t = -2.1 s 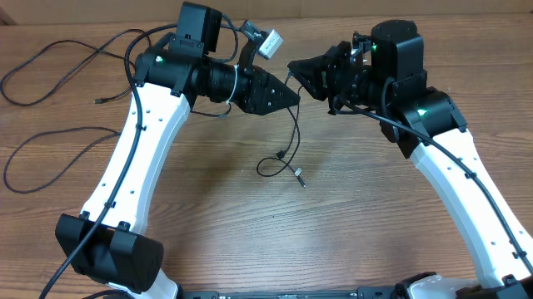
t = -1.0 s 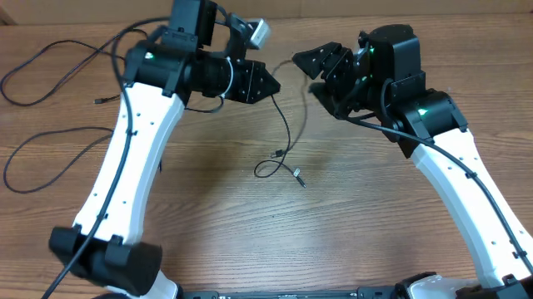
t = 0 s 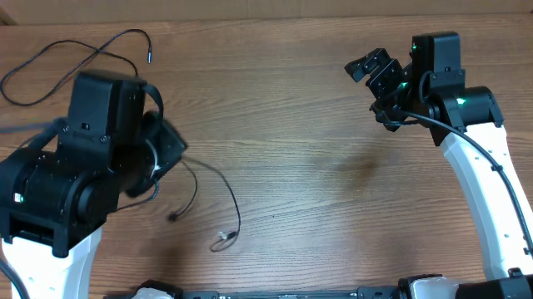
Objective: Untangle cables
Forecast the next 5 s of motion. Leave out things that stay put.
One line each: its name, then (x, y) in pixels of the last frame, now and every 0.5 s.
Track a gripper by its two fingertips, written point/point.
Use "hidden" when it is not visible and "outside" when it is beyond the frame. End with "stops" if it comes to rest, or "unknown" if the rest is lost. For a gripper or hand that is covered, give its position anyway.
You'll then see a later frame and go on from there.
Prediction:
thin black cable with white tag: (207, 196) (167, 184) (126, 212) (108, 221) (88, 225) (67, 226) (63, 225) stops
robot's left gripper: (171, 146)/(171, 146) (107, 156)/(107, 156) (32, 215)/(32, 215) outside outside outside outside/(14, 193) (12, 225)/(26, 198) outside/(5, 176) (11, 202)/(22, 177) outside/(0, 195)

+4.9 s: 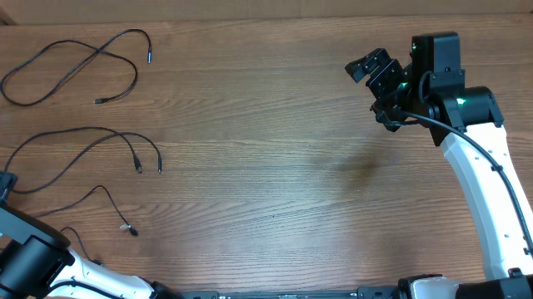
robot's left gripper: outside/(6, 194) outside (0, 211)/(1, 210) outside/(3, 192) (56, 130)/(54, 92) (182, 109)/(220, 97) (177, 147)/(236, 145) (123, 211)/(176, 193) (118, 215)/(166, 190) (140, 226)/(186, 204) (141, 227)/(188, 205)
robot's right gripper: (350, 70)/(373, 104) (350, 70)/(373, 104) (350, 69)/(373, 104) (350, 70)/(373, 104) (350, 69)/(373, 104) (350, 78)/(375, 110) (397, 112)/(434, 139) (405, 144)/(447, 158) (400, 140)/(441, 155) (399, 140)/(441, 154) (406, 136)/(450, 151)

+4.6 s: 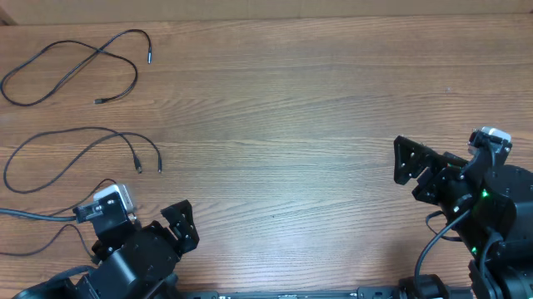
robot's left gripper: (141, 226)/(187, 205) (142, 227)/(188, 205) (142, 227)/(188, 205) (142, 227)/(188, 205) (142, 227)/(188, 205) (142, 227)/(188, 205) (142, 227)/(188, 205) (179, 178)/(230, 182) (174, 150)/(220, 170) (155, 164)/(200, 173) (135, 173)/(181, 170)
robot's right gripper: (399, 141)/(441, 155) (405, 135)/(450, 147) (397, 159)/(441, 162) (391, 165)/(435, 167) stops

